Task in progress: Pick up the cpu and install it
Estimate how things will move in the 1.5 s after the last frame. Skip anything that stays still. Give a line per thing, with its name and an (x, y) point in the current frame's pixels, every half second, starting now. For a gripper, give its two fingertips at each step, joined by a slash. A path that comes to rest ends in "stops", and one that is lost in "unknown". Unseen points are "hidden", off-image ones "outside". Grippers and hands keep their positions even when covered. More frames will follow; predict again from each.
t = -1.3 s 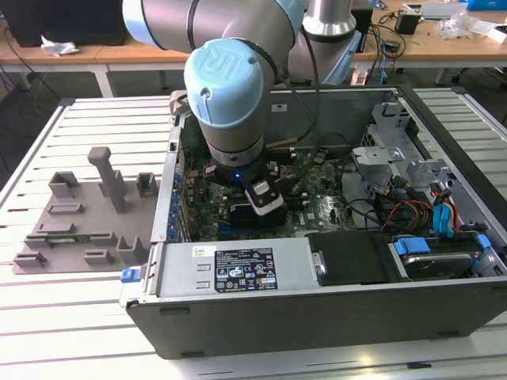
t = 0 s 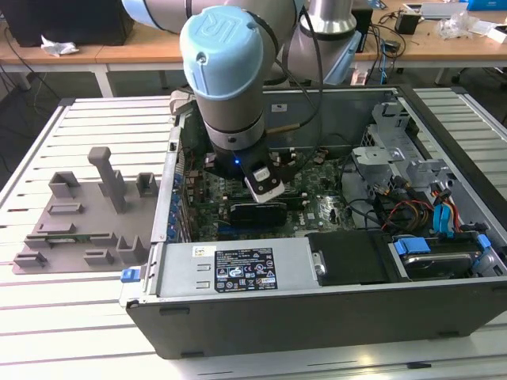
gripper: (249, 188)/(248, 188) (257, 189)/(257, 189) (259, 184)/(259, 184) (263, 180)/(262, 180)

